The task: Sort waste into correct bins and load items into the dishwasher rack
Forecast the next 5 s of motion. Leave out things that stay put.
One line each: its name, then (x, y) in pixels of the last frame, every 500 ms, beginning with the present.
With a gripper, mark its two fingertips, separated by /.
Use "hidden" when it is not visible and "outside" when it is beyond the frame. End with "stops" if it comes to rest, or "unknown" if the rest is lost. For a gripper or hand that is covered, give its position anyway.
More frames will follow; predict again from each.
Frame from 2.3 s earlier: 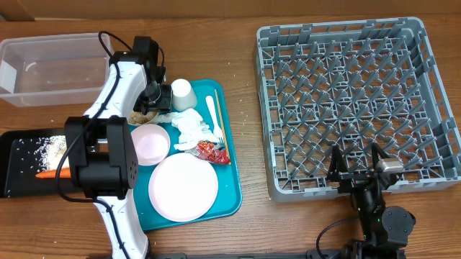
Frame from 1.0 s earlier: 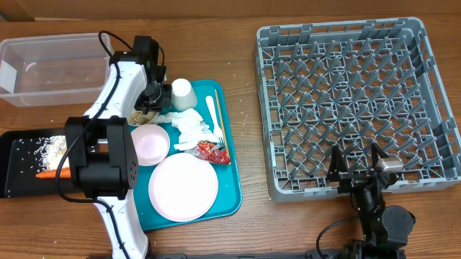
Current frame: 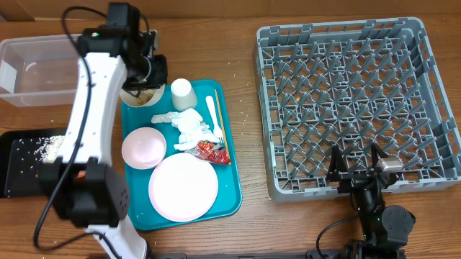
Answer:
white bowl: (142, 86) (87, 108) (64, 123) (65, 136) (65, 139) (66, 137) (66, 135) (64, 132) stops
beige food scraps: (143, 94) (86, 112) (61, 126) (63, 143) (62, 151) (63, 153) (63, 155) stops
robot's left gripper: (160, 82)/(160, 82) (93, 94)/(93, 94) (66, 105)/(66, 105) (64, 119)/(64, 119) (58, 129)/(58, 129) (60, 126)/(60, 126) (55, 126)/(55, 126) stops

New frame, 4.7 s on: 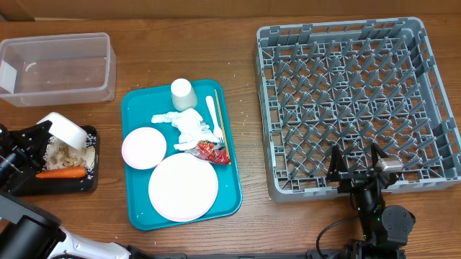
white bowl: (63, 131) (64, 132) (66, 137) (70, 146) (68, 153) (66, 156) (84, 142) (115, 119) (133, 103) (137, 106) (140, 108)
robot's left gripper: (52, 123)/(51, 123) (53, 124)/(53, 124) (54, 128)/(54, 128) (56, 134)/(56, 134) (60, 142)/(60, 142) (57, 142)/(57, 142) (98, 114)/(98, 114) (150, 91)/(150, 91) (151, 97)/(152, 97) (154, 97)/(154, 97) (151, 107)/(159, 105)

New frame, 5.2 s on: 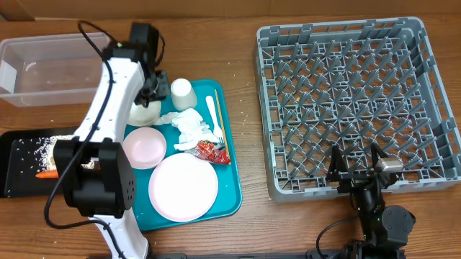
robot's left gripper: (148, 99)/(158, 97) (135, 100)/(174, 88) (198, 134)/(239, 140) (250, 167)/(289, 186) (243, 160)/(283, 176) (229, 152)/(269, 164) (228, 156)/(266, 168) (228, 156)/(266, 168) (228, 156)/(267, 167) (228, 156)/(267, 167) (204, 142)/(243, 144)

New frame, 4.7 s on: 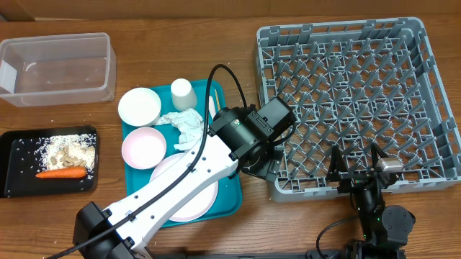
robot's left gripper: (228, 155)/(266, 167) (176, 139)/(214, 135) (159, 143)/(196, 135) (167, 153)/(203, 146) (177, 148)/(212, 142) (166, 145)/(205, 141) (123, 149)/(161, 133) (90, 166)/(123, 138) (86, 183)/(111, 147) (142, 138)/(175, 121) (181, 138)/(213, 128)

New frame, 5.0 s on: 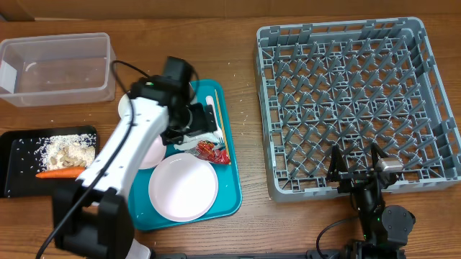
robot's left gripper: (181, 138)/(213, 128) (180, 135)/(210, 124) (177, 133)/(204, 125) (178, 134)/(211, 128) (175, 133)/(208, 125) (174, 135)/(207, 128) (150, 120)/(185, 107) (73, 150)/(100, 120) (54, 165)/(73, 129) (53, 160)/(70, 123) (53, 160)/(70, 124)
robot's right gripper: (337, 143)/(372, 144) (337, 143)/(372, 144) (337, 143)/(372, 144) (337, 143)/(372, 144) (337, 143)/(372, 144) (337, 143)/(372, 144) (337, 143)/(372, 144) (337, 143)/(372, 144) (337, 143)/(372, 144) (315, 154)/(340, 144) (304, 179)/(311, 158)

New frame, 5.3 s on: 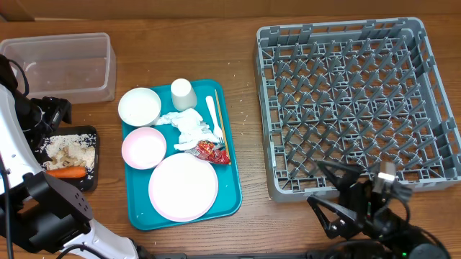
large pink plate: (183, 187) (183, 187) (183, 187) (183, 187) (183, 187) (183, 187) (183, 187) (182, 188) (185, 189) (214, 159) (295, 77)
robot's right gripper: (312, 184)/(320, 156) (330, 110)/(352, 115) (277, 122)/(315, 119) (206, 175)/(241, 161) (193, 181)/(227, 171) (202, 178)/(230, 176) (205, 183)/(226, 182) (218, 184)/(220, 183) (222, 185)/(222, 185) (238, 166)/(238, 166) (342, 84)/(343, 84)

